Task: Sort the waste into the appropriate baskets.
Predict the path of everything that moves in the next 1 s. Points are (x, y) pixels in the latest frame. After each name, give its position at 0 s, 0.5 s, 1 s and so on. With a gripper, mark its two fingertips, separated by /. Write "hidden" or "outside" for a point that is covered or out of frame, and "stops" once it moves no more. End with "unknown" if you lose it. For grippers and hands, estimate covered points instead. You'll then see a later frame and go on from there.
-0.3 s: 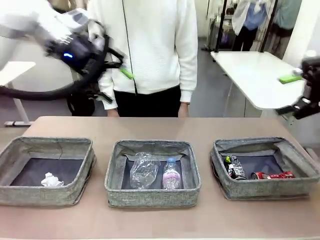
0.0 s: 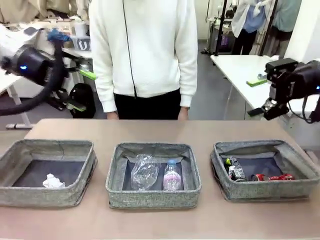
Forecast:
robot's left gripper: (89, 77)/(81, 105) (15, 89)/(29, 121) (16, 90)/(30, 122)
robot's right gripper: (249, 112)/(248, 82) (250, 98)/(252, 65) (254, 97)/(256, 65)

